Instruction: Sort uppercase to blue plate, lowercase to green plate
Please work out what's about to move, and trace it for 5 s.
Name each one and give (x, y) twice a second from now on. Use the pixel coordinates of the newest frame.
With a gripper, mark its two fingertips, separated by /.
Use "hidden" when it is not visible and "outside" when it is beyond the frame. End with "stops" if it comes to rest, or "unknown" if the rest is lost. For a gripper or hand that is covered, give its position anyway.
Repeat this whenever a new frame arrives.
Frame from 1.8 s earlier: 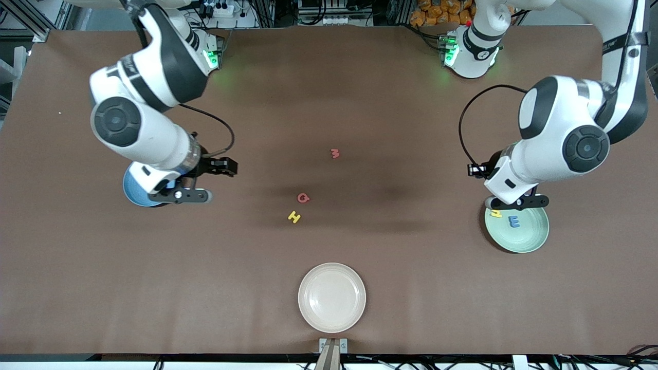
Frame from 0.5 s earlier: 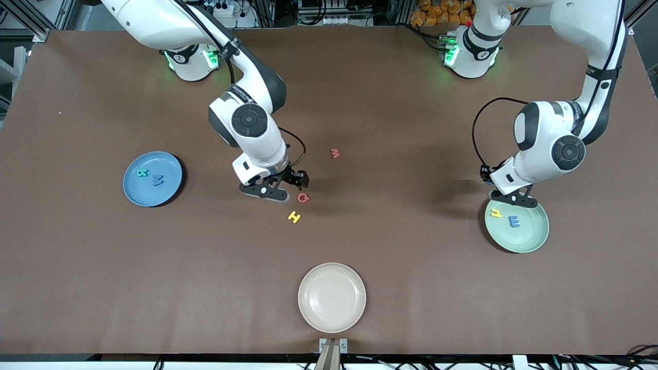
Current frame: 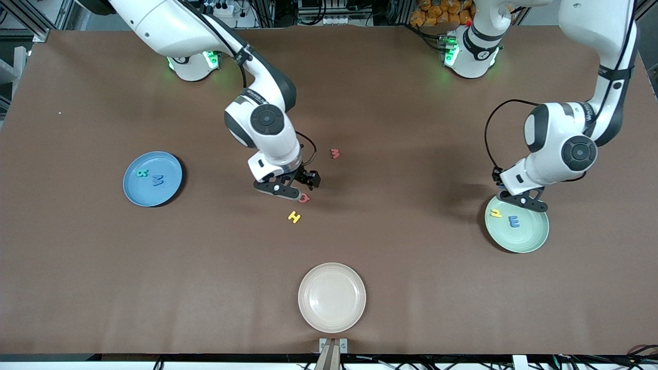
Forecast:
red letter Q: (303, 197) (303, 197) (303, 197) hidden hidden hidden hidden hidden (246, 207) (205, 207) (172, 207)
robot's left gripper: (499, 183)/(507, 186) (516, 194)/(524, 198) (522, 200)/(535, 207) (517, 197)/(545, 211) (485, 188)/(514, 199) (443, 181)/(474, 186) (415, 172)/(445, 173) (395, 164)/(424, 162) (368, 153)/(397, 150) (335, 142)/(363, 138) (319, 149)/(345, 144)
robot's right gripper: (284, 182)/(310, 188) (289, 188)/(313, 196) (290, 194)/(312, 201) (295, 192)/(313, 198) (298, 196)/(310, 199) (295, 199)/(306, 203) (289, 203)/(300, 207) (275, 204)/(287, 207) (241, 207)/(254, 208) (192, 213)/(205, 211) (158, 202)/(171, 197)

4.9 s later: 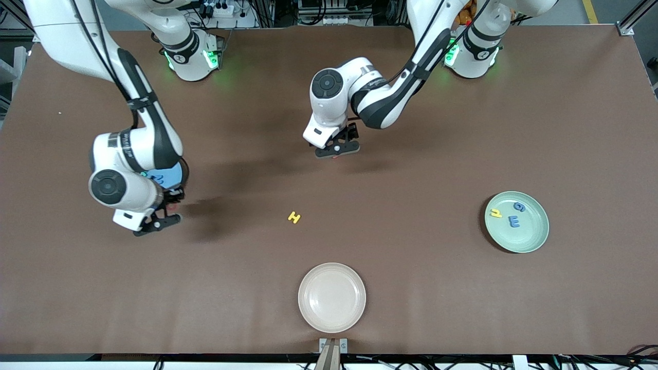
red letter Q: (172, 207) hidden hidden (167, 166) (168, 165) (168, 165) (168, 165) hidden (168, 165) stops
robot's left gripper: (320, 147)/(347, 141) (321, 155)/(347, 152) (325, 154)/(348, 152) (327, 154)/(348, 152) (330, 155)/(347, 153) (332, 156)/(345, 154) (335, 159)/(343, 158) (346, 175)/(355, 174) (386, 182)/(395, 181) (462, 195)/(472, 197) (497, 207)/(505, 211)
robot's right gripper: (164, 204)/(177, 200) (147, 185)/(158, 180) (155, 166)/(166, 162) (159, 163)/(172, 158) (154, 163)/(172, 157) (146, 168)/(166, 162) (153, 172)/(175, 168) (198, 171)/(222, 173) (249, 177)/(270, 184) (284, 184)/(303, 193) (286, 205)/(304, 215)

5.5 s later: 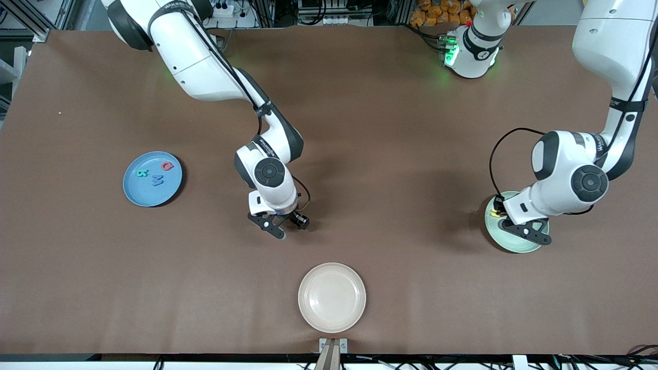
robot's left gripper: (500, 213)/(508, 216) (507, 214)/(527, 222) (507, 215)/(538, 226) (511, 199)/(545, 208) (543, 181)/(586, 188) (580, 139)/(631, 142) (598, 126)/(649, 128) (594, 122)/(643, 123) (592, 121)/(641, 122) (592, 113)/(641, 115) (594, 106)/(644, 107)
robot's right gripper: (283, 215)/(300, 226) (286, 218)/(297, 225) (289, 219)/(296, 224) (272, 220)/(281, 223) (234, 219)/(244, 219) (185, 216)/(196, 213) (154, 195)/(163, 192) (142, 180)/(151, 177) (145, 165)/(153, 161) (145, 165)/(154, 161) (138, 169)/(159, 162)

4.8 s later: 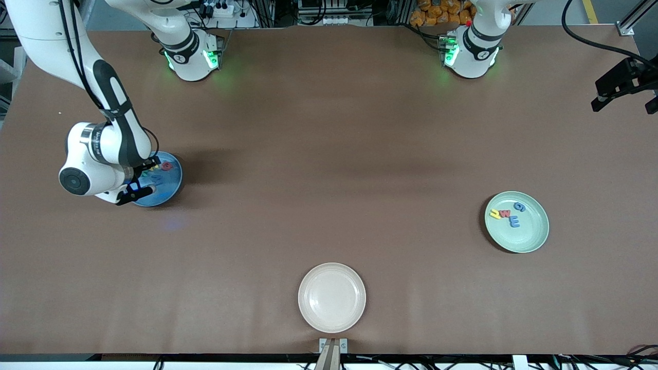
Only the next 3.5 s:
robot's left gripper: (594, 109)/(644, 110) (590, 110)/(638, 111) (582, 113)/(629, 114) (577, 120)/(623, 121) (582, 113)/(629, 114) stops
robot's right gripper: (143, 167)/(157, 161) (128, 175)/(152, 166) (90, 179)/(121, 169) (55, 163)/(94, 154) (45, 159)/(87, 152) (40, 158)/(83, 152) (47, 153)/(90, 148) (49, 150)/(91, 145)

